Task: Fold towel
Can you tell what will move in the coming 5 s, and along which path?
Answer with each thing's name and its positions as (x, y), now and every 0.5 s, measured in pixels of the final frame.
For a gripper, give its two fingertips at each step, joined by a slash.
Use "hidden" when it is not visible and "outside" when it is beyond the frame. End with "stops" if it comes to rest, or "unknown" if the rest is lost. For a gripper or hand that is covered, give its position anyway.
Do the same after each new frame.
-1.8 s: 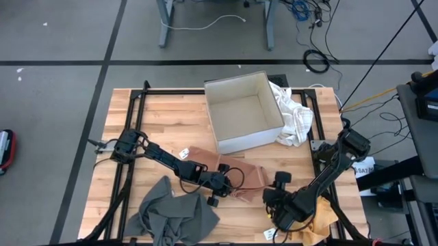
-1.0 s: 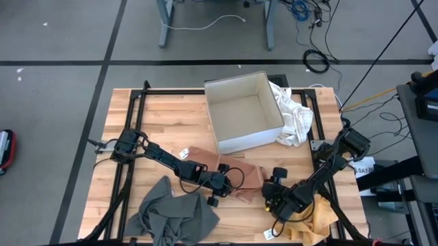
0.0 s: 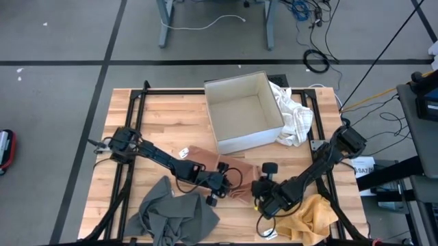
robot's left gripper: (232, 186)/(230, 190) (214, 177)/(213, 181) (212, 177)/(211, 182) (212, 178)/(211, 182) (214, 181)/(212, 186) (214, 182)/(213, 186) (219, 189)/(217, 193) (204, 180)/(203, 185) (200, 189)/(198, 194) (203, 183)/(200, 190) (202, 183)/(199, 189)
robot's right gripper: (256, 179)/(256, 179) (243, 169)/(243, 167) (245, 173)/(245, 164) (247, 169)/(247, 163) (239, 173)/(239, 167) (238, 175)/(238, 169) (236, 189)/(235, 183) (250, 191)/(249, 184) (258, 192)/(257, 185) stops

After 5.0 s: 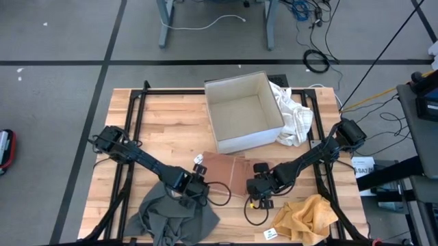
reddish-brown towel: (231, 175) (233, 174) (233, 175) (237, 176) (240, 177) (242, 178) (244, 182) (244, 184) stops
robot's left gripper: (202, 183)/(199, 189) (203, 180)/(203, 180) (216, 178)/(216, 178) (231, 188)/(231, 188) (232, 186)/(231, 187) (232, 187)/(232, 187) (236, 190)/(236, 190) (238, 189)/(238, 190) stops
robot's right gripper: (256, 193)/(255, 186) (254, 194)/(253, 187) (251, 193)/(250, 187) (244, 195)/(243, 189) (249, 194)/(248, 187) (261, 193)/(261, 186) (248, 193)/(248, 187) (250, 187)/(250, 180) (249, 181)/(249, 174) (244, 185)/(243, 173) (239, 178)/(238, 174)

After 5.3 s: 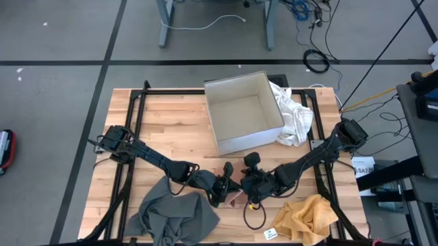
reddish-brown towel: (242, 184) (248, 183) (249, 184) stops
robot's left gripper: (242, 191)/(241, 192) (243, 190)/(243, 191) (246, 194)/(246, 195) (247, 198)/(247, 199) (256, 198)/(253, 204) (258, 192)/(255, 200) (253, 192)/(250, 200) (247, 192)/(244, 200) stops
robot's right gripper: (242, 170)/(242, 169) (252, 170)/(252, 170) (257, 174)/(257, 174) (261, 176)/(260, 172) (264, 177)/(262, 171) (274, 174)/(273, 168) (259, 190)/(258, 183) (258, 198)/(257, 191) (263, 189)/(263, 182) (267, 178)/(267, 171) (262, 187)/(262, 180)

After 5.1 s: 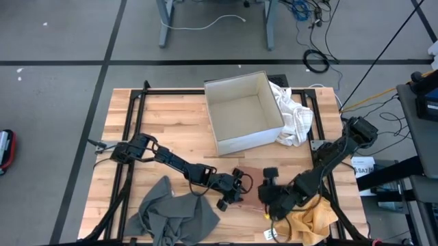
reddish-brown towel: (250, 187) (250, 186) (249, 185) (249, 184) (247, 181) (246, 180) (246, 180) (246, 179) (247, 161) (245, 120) (241, 106)
robot's left gripper: (246, 193)/(242, 201) (246, 192)/(242, 200) (246, 194)/(242, 202) (247, 190)/(243, 198) (226, 184)/(223, 192) (230, 179)/(228, 188) (239, 186)/(237, 198) (241, 181)/(240, 185) (240, 158)/(240, 158) (235, 111)/(235, 111) (231, 92)/(231, 93)
robot's right gripper: (258, 196)/(257, 189) (255, 212)/(253, 200) (253, 202)/(253, 196) (255, 198)/(254, 197) (255, 189)/(255, 188) (256, 180)/(256, 179) (256, 179)/(256, 178) (255, 178)/(255, 177) (255, 161)/(255, 161) (257, 113)/(257, 113) (251, 96)/(251, 95)

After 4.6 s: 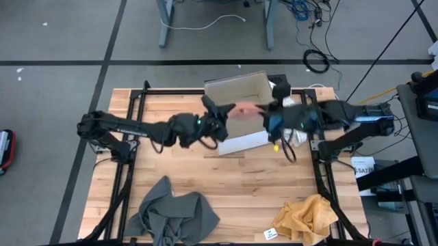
reddish-brown towel: (245, 111) (240, 105) (236, 107) (236, 123) (237, 133) (237, 137) stops
white fabric storage box: (244, 113) (244, 113) (244, 113) (245, 117) (246, 121) stops
robot's left gripper: (235, 103)/(235, 104) (230, 93)/(230, 93) (224, 94)/(224, 95) (226, 116)/(225, 119) (229, 125)/(228, 128) (225, 127)/(222, 134) (215, 140)/(212, 146) (207, 154)/(203, 160) (195, 162)/(191, 168) (198, 163)/(194, 170) (201, 172)/(197, 179)
robot's right gripper: (257, 107)/(257, 106) (249, 96)/(249, 95) (243, 93)/(243, 92) (247, 114)/(245, 105) (246, 114)/(245, 107) (245, 113)/(244, 106) (238, 118)/(236, 111) (234, 136)/(233, 130) (239, 133)/(236, 126) (253, 122)/(250, 113) (233, 136)/(231, 130)

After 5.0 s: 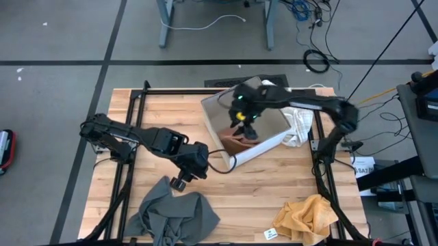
reddish-brown towel: (237, 140) (237, 141) (238, 140) (239, 140) (240, 139) (234, 139) (223, 132) (218, 123) (218, 119) stops
white fabric storage box: (246, 123) (246, 123) (246, 123) (246, 124) (246, 124) (243, 124) (235, 119) (229, 113) (228, 109) stops
robot's left gripper: (201, 172)/(197, 179) (200, 175)/(196, 182) (201, 174)/(197, 181) (198, 174)/(194, 181) (193, 185)/(189, 192) (196, 194)/(192, 200) (200, 192)/(196, 198) (201, 192)/(198, 198) (200, 193)/(197, 199) (194, 194)/(192, 200) (196, 191)/(194, 197)
robot's right gripper: (233, 136)/(231, 130) (236, 150)/(235, 145) (232, 134)/(231, 127) (249, 130)/(246, 120) (263, 161)/(259, 152) (249, 174)/(246, 166) (226, 167)/(222, 159) (215, 156)/(212, 148) (214, 157)/(211, 148) (234, 188)/(230, 180) (228, 212)/(224, 204)

